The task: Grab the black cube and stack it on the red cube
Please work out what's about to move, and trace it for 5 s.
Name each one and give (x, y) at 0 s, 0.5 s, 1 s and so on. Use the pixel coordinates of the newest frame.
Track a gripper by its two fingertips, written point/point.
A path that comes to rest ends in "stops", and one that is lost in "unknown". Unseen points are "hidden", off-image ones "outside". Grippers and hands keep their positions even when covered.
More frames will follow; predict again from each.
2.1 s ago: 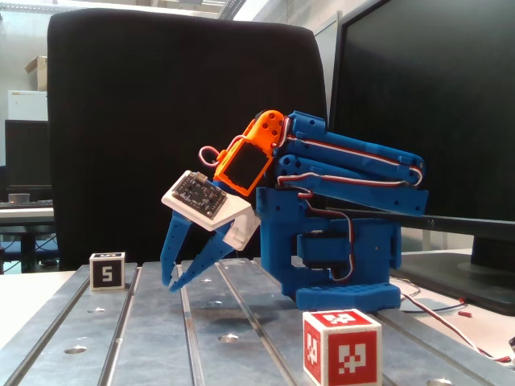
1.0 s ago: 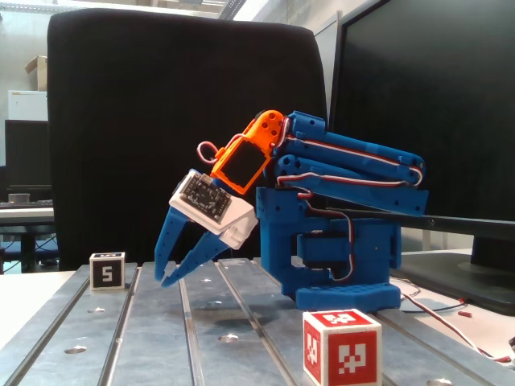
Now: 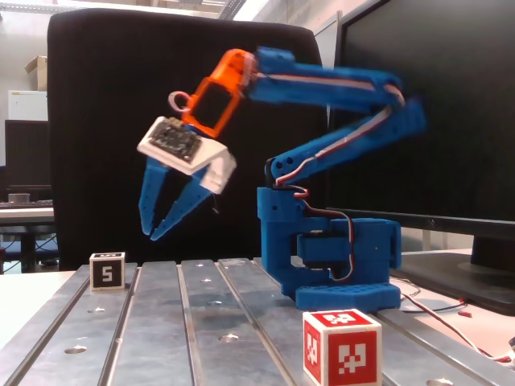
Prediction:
gripper: (147, 238)/(147, 238) (133, 234)/(133, 234) (124, 249)/(124, 249) (123, 249)/(121, 249) (126, 248)/(74, 255) (136, 259)/(83, 268) (136, 270)/(83, 281) (132, 276)/(78, 287) (130, 275)/(77, 285) (130, 279)/(76, 289) (134, 285)/(81, 296)

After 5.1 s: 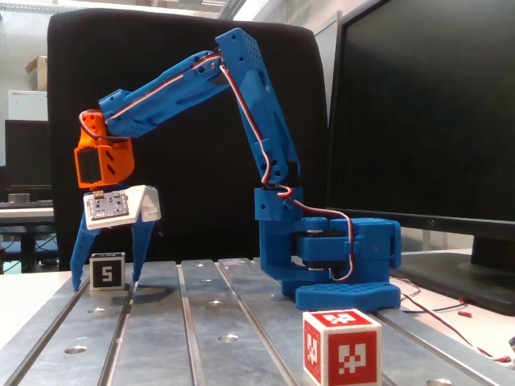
black cube with number five: (107, 271) (109, 271) (111, 269) (111, 265) (84, 243) (47, 238) (52, 248) (88, 247) (154, 241) (234, 247) (303, 255)
gripper: (134, 285)/(81, 296) (134, 286)/(96, 294) (134, 286)/(102, 293) (131, 278)/(99, 285) (108, 260)/(73, 266) (80, 257)/(40, 265) (80, 268)/(38, 281) (98, 273)/(60, 293) (156, 249)/(129, 267) (208, 271)/(190, 291) (242, 278)/(231, 301)

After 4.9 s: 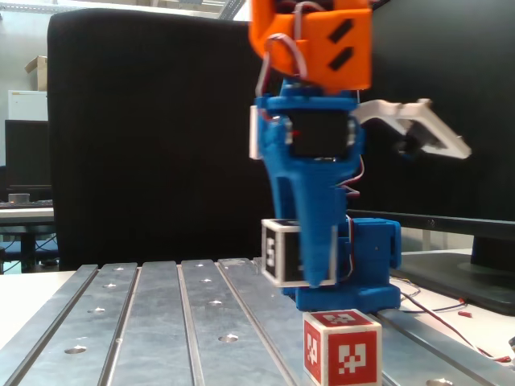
black cube with number five: (299, 253) (320, 265) (328, 274) (346, 277) (348, 278) (347, 280) (346, 283) (344, 289) stops
gripper: (239, 278)/(228, 300) (247, 293)/(236, 315) (257, 301)/(241, 327) (266, 305)/(253, 332) (267, 305)/(257, 332) (265, 305)/(256, 333) (265, 309)/(256, 336) (265, 317)/(255, 347) (265, 317)/(255, 347) (265, 314)/(247, 372) (256, 278)/(231, 324)

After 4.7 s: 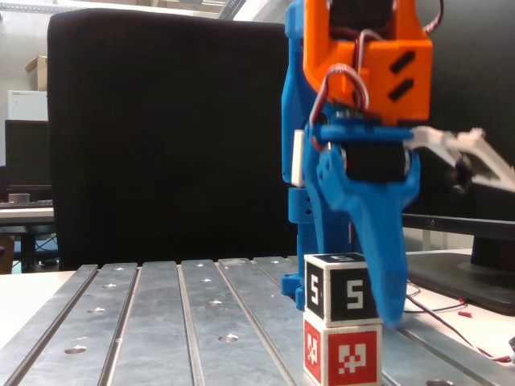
gripper: (265, 308)/(243, 371) (242, 257)/(211, 296) (167, 223)/(86, 242) (140, 218)/(61, 226) (113, 236)/(91, 235) (121, 251)/(113, 249) (134, 254)/(134, 254) (137, 254)/(137, 254) (142, 259)/(142, 259) (155, 281)/(155, 281) (158, 285)/(158, 285)

